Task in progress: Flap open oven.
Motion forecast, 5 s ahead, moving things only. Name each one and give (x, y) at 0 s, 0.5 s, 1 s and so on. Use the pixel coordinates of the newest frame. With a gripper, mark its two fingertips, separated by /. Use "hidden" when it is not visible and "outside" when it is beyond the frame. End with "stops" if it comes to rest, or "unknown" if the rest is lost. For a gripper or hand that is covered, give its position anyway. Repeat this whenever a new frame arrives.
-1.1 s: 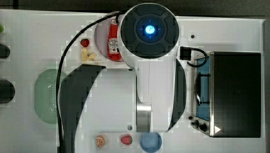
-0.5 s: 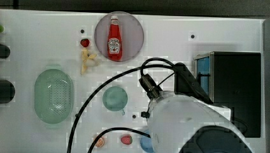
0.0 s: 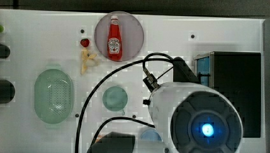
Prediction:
blue oven door with black handle: (203, 88) (203, 88) (203, 88) (203, 88) (203, 88) (203, 88) (203, 88) (200, 88) (188, 88) (182, 88) (179, 87)
gripper: (164, 103)/(155, 91) (167, 100)/(161, 93) (200, 96)/(192, 92) (218, 95)/(211, 94) (211, 94)/(204, 93) (210, 92)/(203, 91) (209, 92)/(203, 92) (198, 89)/(192, 89) (180, 87)/(174, 87) (166, 90)/(161, 90) (165, 88)/(160, 88)

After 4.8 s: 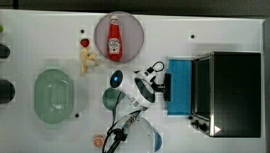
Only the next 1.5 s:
gripper: (165, 90)/(160, 90) (157, 82)/(152, 80) (148, 78)/(143, 72) (160, 85)/(153, 78)

